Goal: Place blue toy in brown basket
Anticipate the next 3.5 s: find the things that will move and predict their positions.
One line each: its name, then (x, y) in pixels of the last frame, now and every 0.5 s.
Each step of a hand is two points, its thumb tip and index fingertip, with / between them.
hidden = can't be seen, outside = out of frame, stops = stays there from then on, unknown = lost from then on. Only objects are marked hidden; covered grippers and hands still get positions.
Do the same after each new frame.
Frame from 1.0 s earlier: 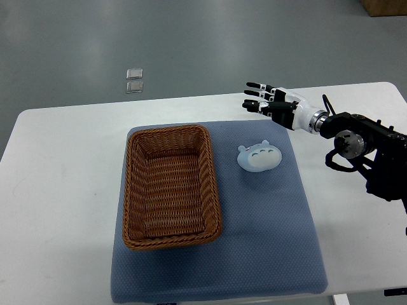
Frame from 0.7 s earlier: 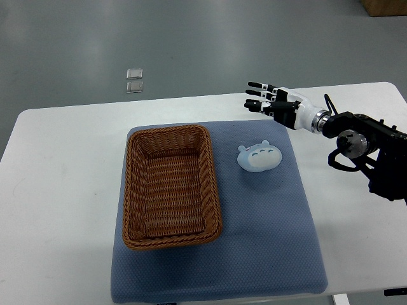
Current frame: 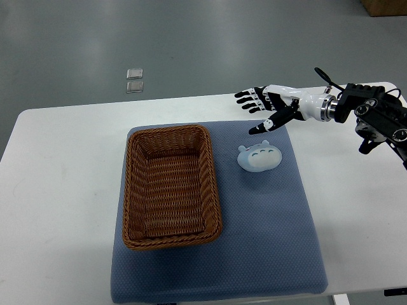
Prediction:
light blue plush toy: (259, 157) (259, 157) (259, 157) (257, 155) (220, 158) (175, 162) (162, 181) (163, 183)
five-fingered robot hand: (249, 132)/(235, 95) (272, 168)/(242, 133) (273, 170)/(247, 134) (263, 157)/(251, 137) (224, 157)/(213, 141) (179, 161)/(167, 145) (176, 182)/(142, 141) (208, 143)/(192, 100)

